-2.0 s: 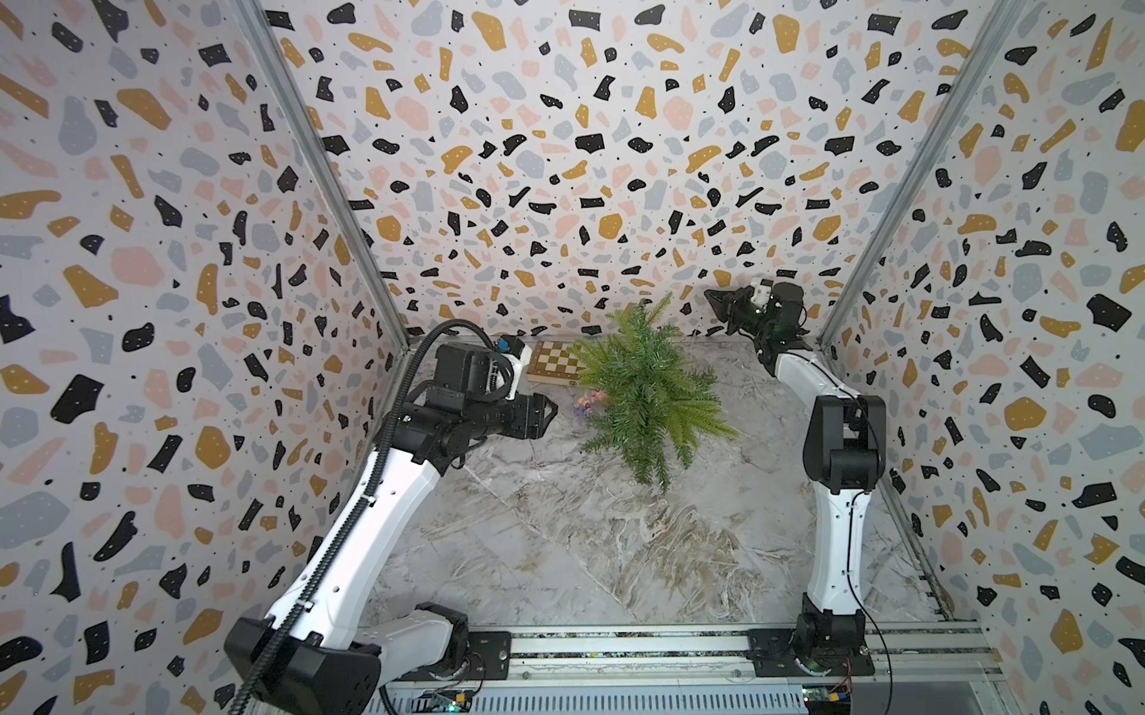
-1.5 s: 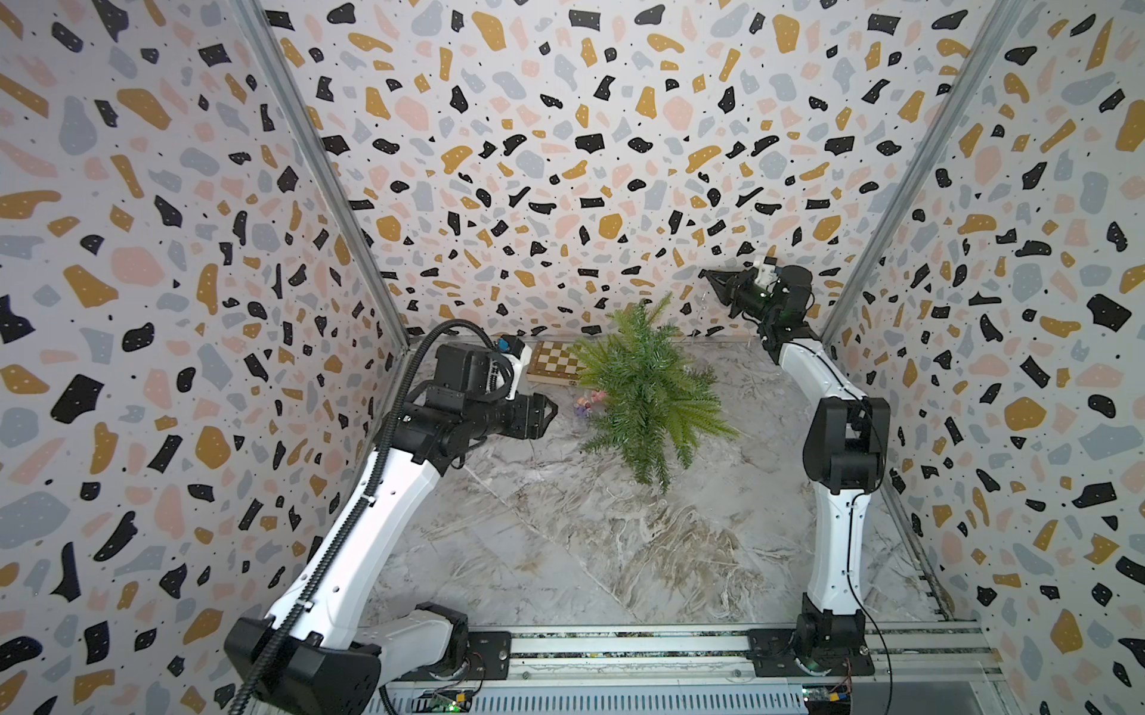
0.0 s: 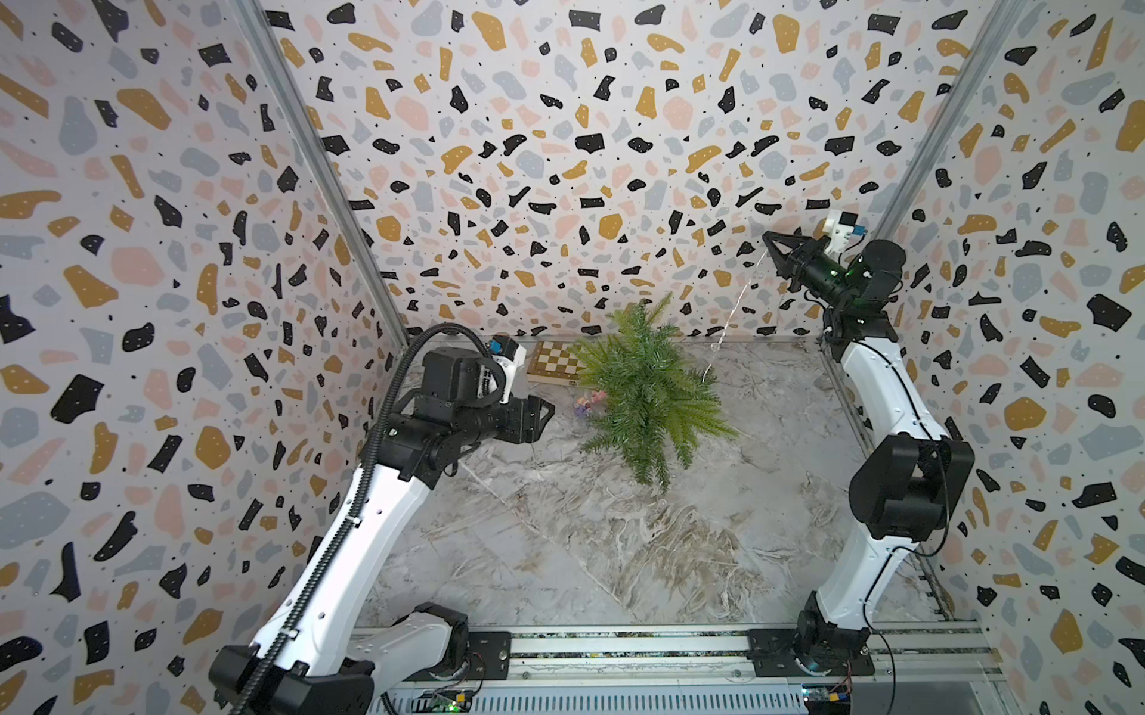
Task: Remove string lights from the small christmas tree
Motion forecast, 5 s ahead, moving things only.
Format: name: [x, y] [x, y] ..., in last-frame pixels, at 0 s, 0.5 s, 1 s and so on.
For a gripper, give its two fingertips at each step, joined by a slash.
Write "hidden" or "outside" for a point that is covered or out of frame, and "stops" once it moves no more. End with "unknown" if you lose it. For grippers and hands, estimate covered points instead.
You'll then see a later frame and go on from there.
clear string lights: [730, 336] [742, 347] [754, 367] [760, 391] [759, 418] [751, 445] [736, 466] stops
robot's left gripper: [522, 402]/[554, 409] [521, 407]/[553, 415] [526, 411]/[556, 420] [528, 420]/[558, 430] [531, 428]/[559, 439] [535, 447]/[562, 457] [536, 454]/[562, 463] stops
robot's right gripper: [765, 233]/[765, 233] [781, 220]/[781, 221] [807, 244]/[807, 245] [839, 280]/[839, 281] [845, 323]/[845, 323] [797, 394]/[797, 394] [773, 452]/[774, 454] [780, 446]/[800, 464] [753, 442]/[769, 457] [699, 487]/[709, 503] [684, 479]/[690, 501]

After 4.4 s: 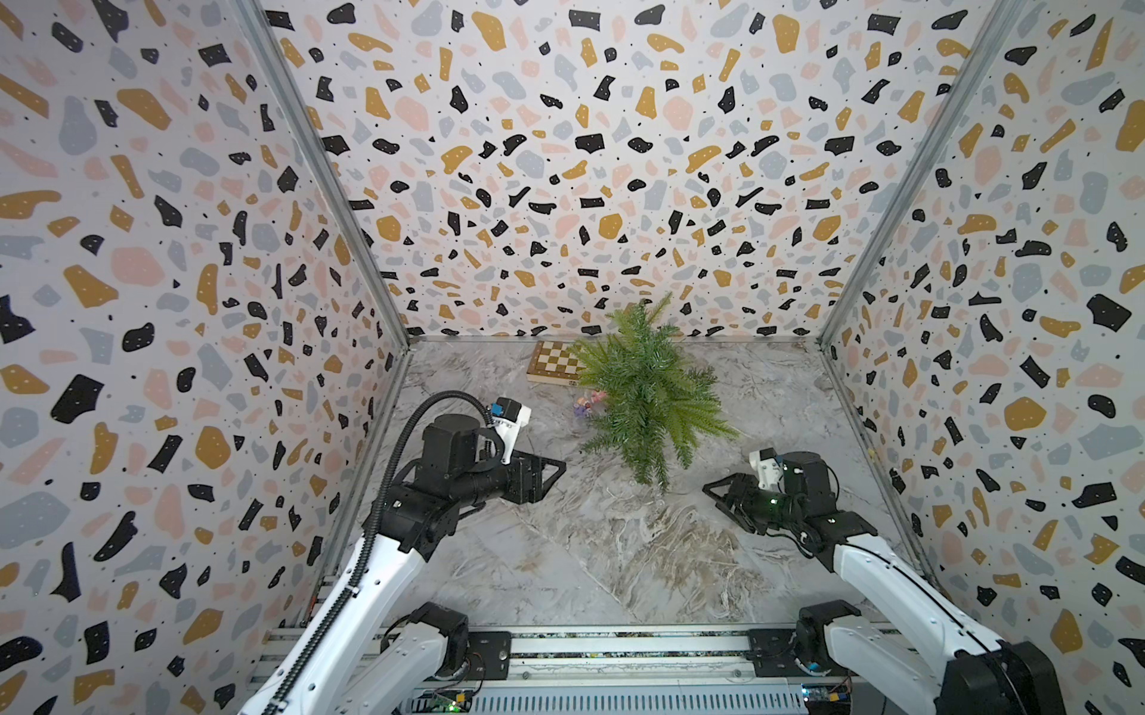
robot's right gripper: [704, 488]/[716, 503] [686, 483]/[693, 502] [675, 481]/[678, 502] [664, 479]/[665, 499] [663, 485]/[663, 488] [666, 474]/[667, 495] [658, 479]/[658, 498] [656, 485]/[656, 486] [673, 471]/[673, 472] [690, 460]/[690, 461] [716, 445]/[716, 445]

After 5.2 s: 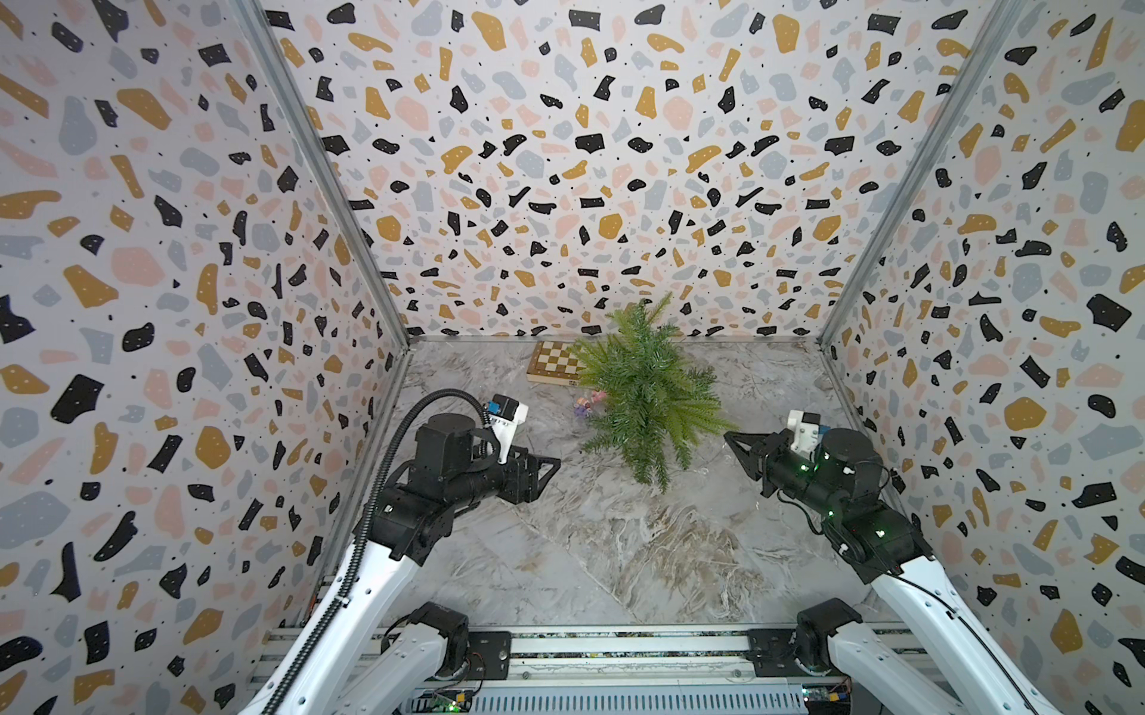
clear string lights: [733, 472] [748, 462] [773, 455] [796, 449] [801, 442] stops
robot's left gripper: [533, 453]/[560, 464] [531, 439]/[559, 452] [529, 433]/[557, 447] [528, 433]/[557, 447] [530, 437]/[559, 449] [526, 439]/[555, 447] [521, 440]/[552, 446] [520, 441]/[551, 446] [521, 444]/[552, 449] [518, 444]/[549, 448] [492, 441]/[533, 441]
robot's right gripper: [726, 435]/[726, 435] [756, 409]/[756, 410] [783, 419]/[783, 419] [808, 401]/[808, 402] [820, 415]/[821, 416] [803, 416]/[822, 429] [793, 386]/[838, 404] [817, 410]/[862, 434] [762, 434]/[808, 440] [756, 437]/[800, 440] [752, 440]/[797, 443]

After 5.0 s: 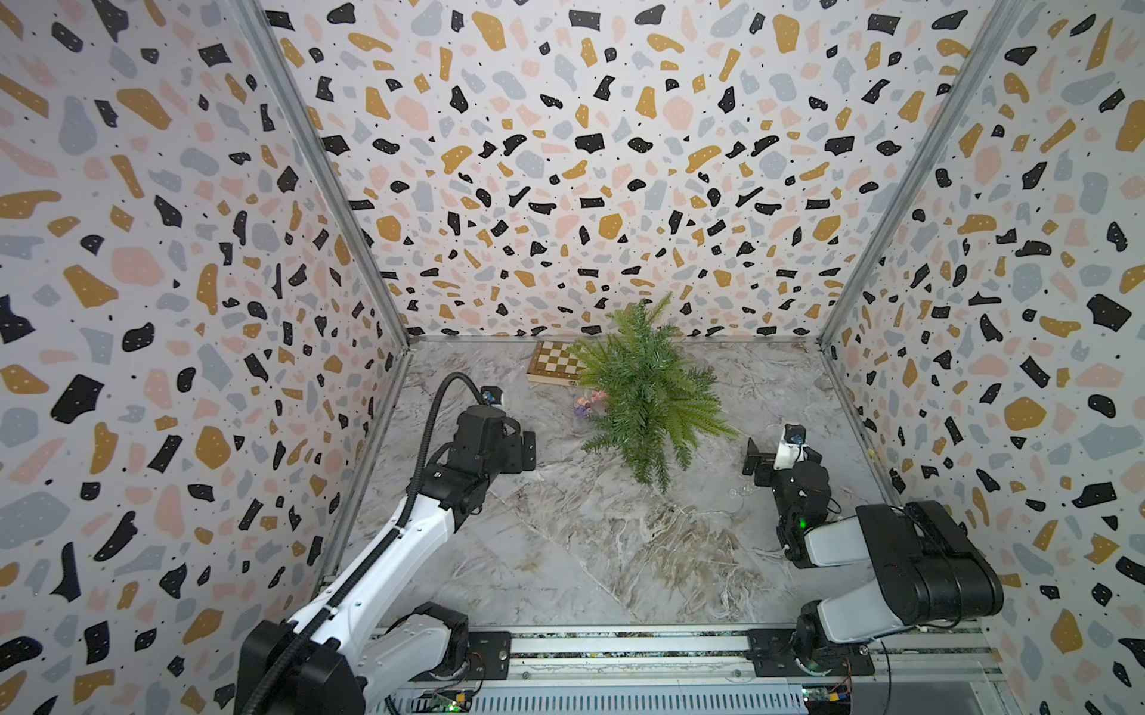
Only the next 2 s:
robot's left gripper: [484, 439]/[529, 438] [449, 448]/[494, 446] stops

